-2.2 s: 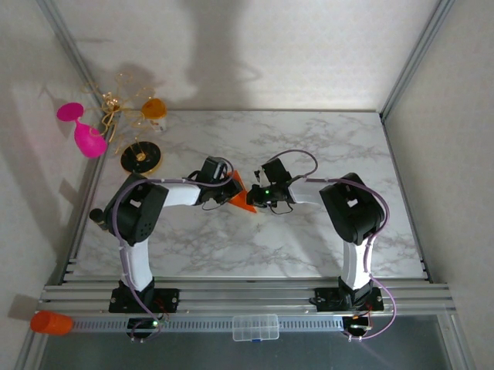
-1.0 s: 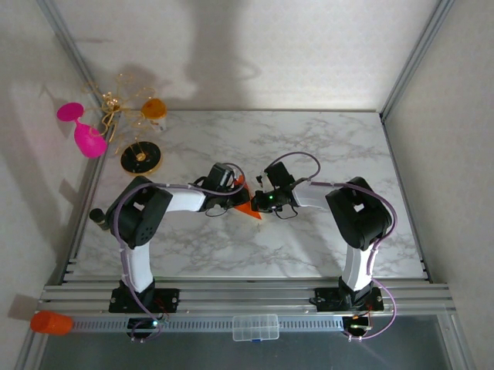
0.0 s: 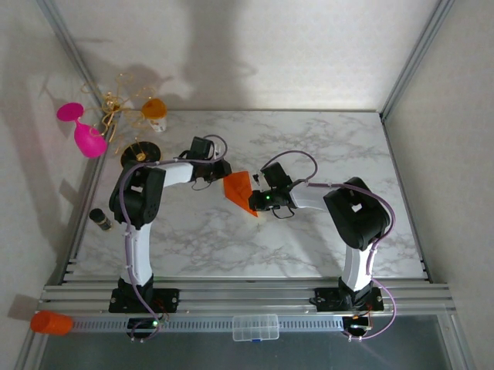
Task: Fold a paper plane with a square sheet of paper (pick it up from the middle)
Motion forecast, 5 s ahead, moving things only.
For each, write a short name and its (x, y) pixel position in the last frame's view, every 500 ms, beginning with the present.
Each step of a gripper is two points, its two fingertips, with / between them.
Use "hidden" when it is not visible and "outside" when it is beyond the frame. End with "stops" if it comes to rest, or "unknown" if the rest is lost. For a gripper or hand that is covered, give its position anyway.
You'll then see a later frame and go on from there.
robot's left gripper: (227, 173)/(230, 172) (213, 162)/(216, 161) (233, 183)/(235, 182) (232, 190)/(234, 190) (231, 190)/(233, 189) (232, 190)/(233, 189) (233, 187)/(237, 185) (203, 175)/(213, 166) (200, 184)/(210, 173) stops
robot's right gripper: (252, 209)/(253, 209) (252, 208)/(252, 208) (252, 210)/(252, 210) (248, 204)/(249, 204) (244, 205)/(244, 205) (252, 215)/(253, 215) (256, 215)/(260, 215) (244, 185)/(252, 186) (241, 187)/(246, 187) (240, 189)/(243, 189) (241, 191)/(241, 191)

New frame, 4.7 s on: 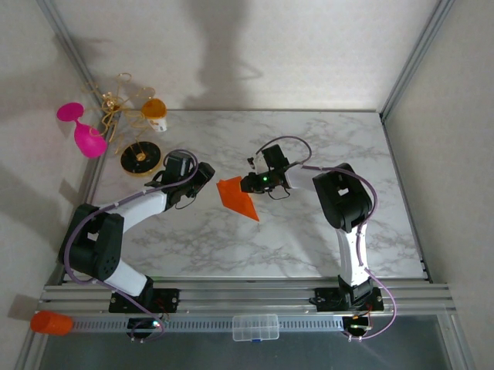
orange folded paper: (235, 195) (237, 193) (240, 174) (239, 168) (238, 168) (234, 165) (220, 162) (215, 171) (226, 184) (238, 189) (249, 194)
robot's left gripper: (201, 183)/(211, 172) (203, 182)/(213, 170) (222, 172)/(233, 160) (235, 169)/(241, 162) (240, 167)/(244, 163) (242, 164)/(242, 163) (225, 155)/(226, 155) (217, 176)/(219, 177) (226, 186)/(230, 188) (241, 190)/(249, 192) (254, 180)/(270, 180)
robot's right gripper: (240, 190)/(243, 190) (242, 188)/(242, 188) (247, 163)/(247, 163) (246, 159)/(246, 160) (245, 159)/(245, 159) (248, 157)/(249, 162) (277, 149)/(288, 153) (292, 158)/(307, 164) (299, 159)/(314, 166) (300, 159)/(314, 166) (301, 163)/(314, 171)

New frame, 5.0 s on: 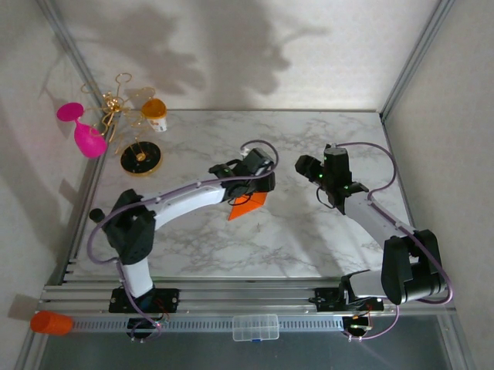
robot's left gripper: (254, 180)/(269, 179) (240, 190)/(246, 189) (239, 197)/(242, 195) (238, 197)/(241, 196) (238, 197)/(240, 196) (238, 197)/(240, 196) (238, 197)/(240, 196) (237, 197)/(240, 196) (237, 196)/(239, 195) (237, 196)/(239, 195) (228, 193)/(236, 190)
robot's right gripper: (300, 163)/(314, 171) (277, 185)/(286, 193) (265, 192)/(273, 200) (256, 201)/(263, 208) (255, 199)/(261, 204) (257, 200)/(263, 205) (254, 199)/(259, 203) (257, 201)/(261, 206) (255, 201)/(258, 204) (255, 200)/(257, 202) (259, 196)/(259, 196)

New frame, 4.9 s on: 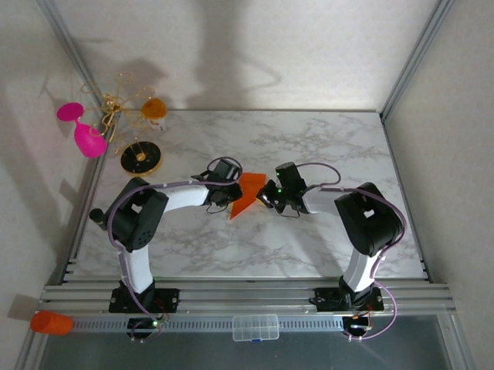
orange folded paper: (246, 192) (259, 186) (259, 186) (260, 185) (262, 186) (264, 189) (266, 190) (267, 191) (267, 190) stops
robot's left gripper: (233, 195)/(238, 193) (230, 188)/(247, 189) (240, 192)/(256, 204) (251, 193)/(260, 202) (252, 196)/(255, 199) (254, 199)/(256, 201) (258, 205)/(258, 205) (258, 208)/(258, 208) (260, 203)/(260, 203) stops
robot's right gripper: (257, 198)/(257, 199) (267, 189)/(267, 190) (267, 190)/(267, 190) (267, 191)/(267, 191) (266, 190)/(268, 193) (269, 183)/(279, 195) (274, 177)/(285, 191) (277, 178)/(287, 192) (280, 183)/(291, 195) (275, 182)/(284, 190) (271, 189)/(273, 191)

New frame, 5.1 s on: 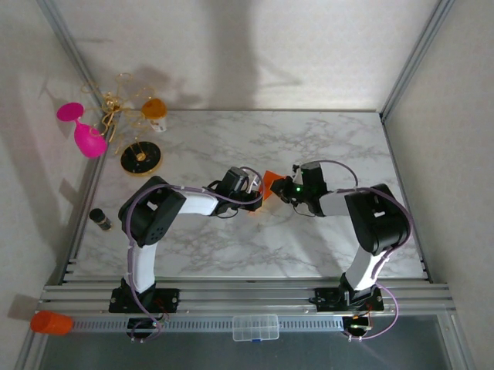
robot's left gripper: (261, 201)/(262, 202) (261, 201)/(262, 201) (261, 201)/(262, 201) (261, 201)/(261, 201) (261, 201)/(261, 201) (260, 201)/(262, 201) (257, 203)/(261, 203) (250, 206)/(256, 206) (252, 198)/(257, 198) (253, 200)/(256, 200) (253, 203)/(255, 203)

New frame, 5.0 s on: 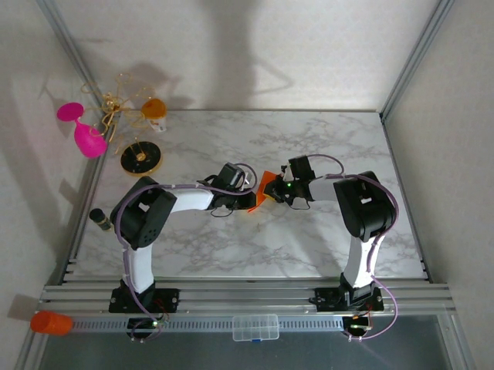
robot's left gripper: (253, 203)/(255, 203) (249, 198)/(255, 198) (258, 201)/(261, 201) (257, 204)/(260, 203) (260, 201)/(263, 200) (260, 204)/(263, 203) (259, 207)/(262, 206) (260, 208)/(263, 208) (260, 204)/(263, 204) (257, 208)/(260, 208) (256, 213)/(259, 212)

